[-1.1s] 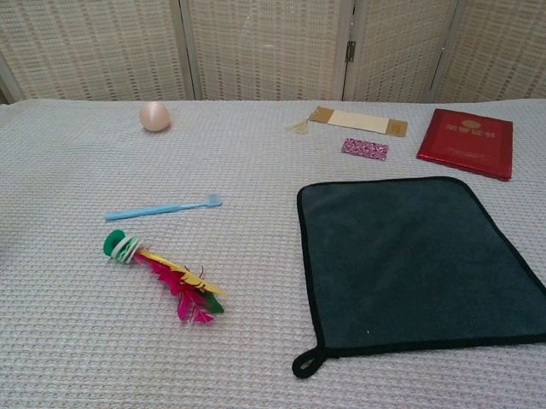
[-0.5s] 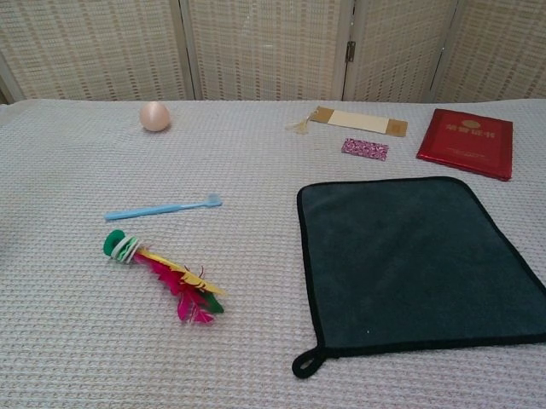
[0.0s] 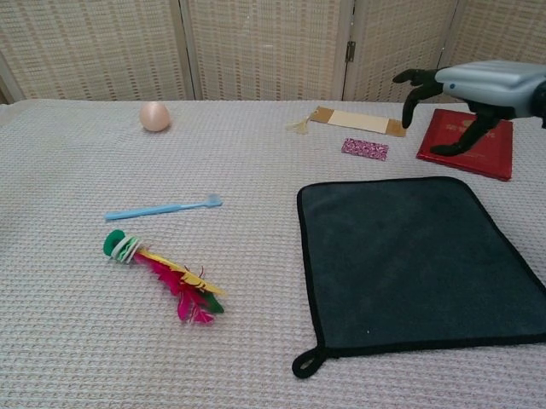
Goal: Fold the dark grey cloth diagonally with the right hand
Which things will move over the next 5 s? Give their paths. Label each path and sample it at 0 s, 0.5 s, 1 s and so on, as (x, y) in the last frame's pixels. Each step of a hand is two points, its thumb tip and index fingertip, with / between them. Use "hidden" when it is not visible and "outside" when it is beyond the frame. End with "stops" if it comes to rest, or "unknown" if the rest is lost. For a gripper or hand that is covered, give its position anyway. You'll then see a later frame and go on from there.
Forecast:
dark grey cloth with yellow underside: (415, 268) (415, 268) (415, 268) (415, 268) (416, 267) (417, 267) (422, 268) (431, 273) (443, 280) (450, 284) (454, 285)
right five-fingered robot hand: (432, 150)/(405, 126) (344, 177)/(329, 162) (315, 192)/(302, 178) (307, 194)/(298, 183) (309, 194)/(306, 188) (319, 189)/(316, 184) (360, 196)/(356, 190) (438, 244)/(434, 236) (493, 287)/(487, 278) (531, 309)/(526, 298) (544, 320)/(534, 303)

